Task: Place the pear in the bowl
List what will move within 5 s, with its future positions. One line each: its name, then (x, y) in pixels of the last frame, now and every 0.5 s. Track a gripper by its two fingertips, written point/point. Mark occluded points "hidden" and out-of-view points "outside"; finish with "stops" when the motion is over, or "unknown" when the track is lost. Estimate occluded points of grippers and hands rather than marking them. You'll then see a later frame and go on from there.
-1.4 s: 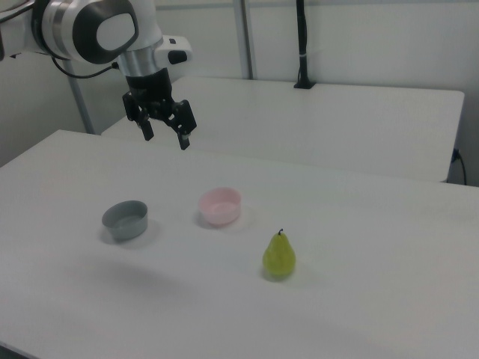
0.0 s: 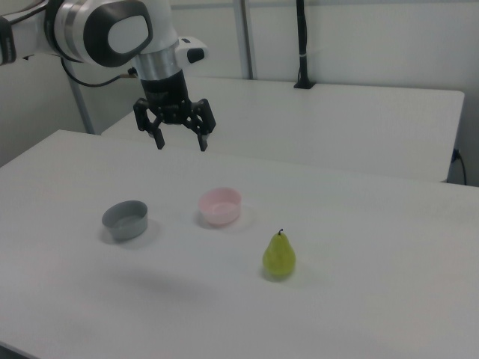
green pear: (279, 257) (279, 257) (279, 257) (279, 257) (279, 257) (278, 241) (278, 223) (273, 204) (254, 187) (234, 170) (219, 161)
gripper: (203, 148)/(164, 147) (233, 173)/(193, 175) (277, 212)/(237, 208) (291, 236)/(252, 230) (296, 253)/(259, 247) (296, 259)/(269, 254) (297, 251)/(270, 246) (292, 205)/(263, 202) (262, 176)/(235, 172) (237, 159)/(212, 155) (233, 164)/(209, 162)

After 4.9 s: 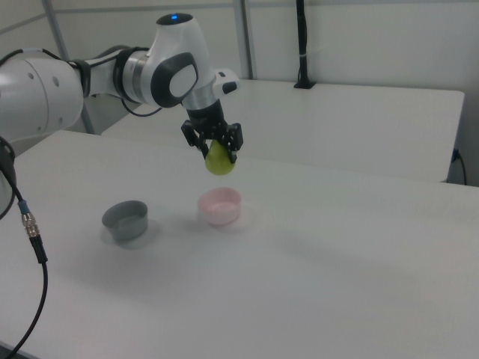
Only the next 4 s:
green pear: (219, 157) (220, 176) (220, 186) (220, 196) stops
gripper: (234, 160)/(210, 158) (233, 180)/(210, 177) (231, 193)/(209, 191) (232, 201)/(211, 199) (235, 197)/(207, 193) (229, 176)/(200, 171) (216, 153)/(185, 146) (192, 140)/(161, 131) (190, 140)/(156, 130)

